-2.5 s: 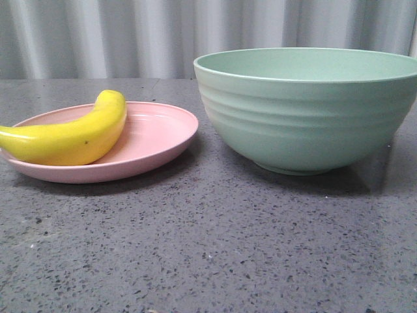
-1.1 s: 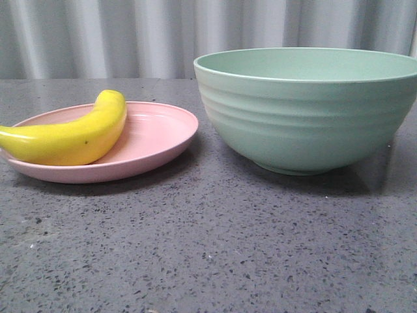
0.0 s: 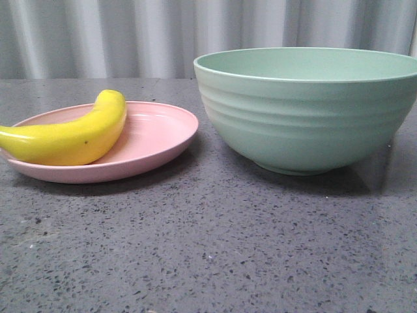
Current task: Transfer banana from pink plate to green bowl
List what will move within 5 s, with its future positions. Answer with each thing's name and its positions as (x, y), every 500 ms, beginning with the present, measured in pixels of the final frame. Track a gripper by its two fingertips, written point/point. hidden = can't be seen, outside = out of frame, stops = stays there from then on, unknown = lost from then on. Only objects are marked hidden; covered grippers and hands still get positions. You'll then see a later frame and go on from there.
yellow banana: (72, 135) (72, 135) (72, 135) (72, 135) (72, 135) (72, 135) (72, 135) (78, 126) (130, 36) (190, 38) (209, 38)
left black gripper: outside outside outside outside outside (102, 129)/(55, 119) (103, 144)/(61, 128) (106, 141)/(69, 122) (168, 46)/(130, 29) (231, 51)/(189, 33) (252, 51)/(209, 34)

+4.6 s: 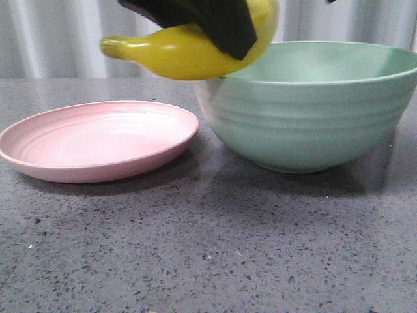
yellow banana: (202, 44) (211, 37) (240, 41) (274, 50) (308, 59) (299, 74) stops
left black gripper: (242, 57)/(200, 40) (254, 49)/(211, 32) outside outside outside outside outside outside outside outside outside
right black gripper: outside (281, 46)/(381, 14) (277, 34)/(371, 14) (278, 23)/(358, 16) (280, 12)/(345, 18) outside outside outside outside outside outside

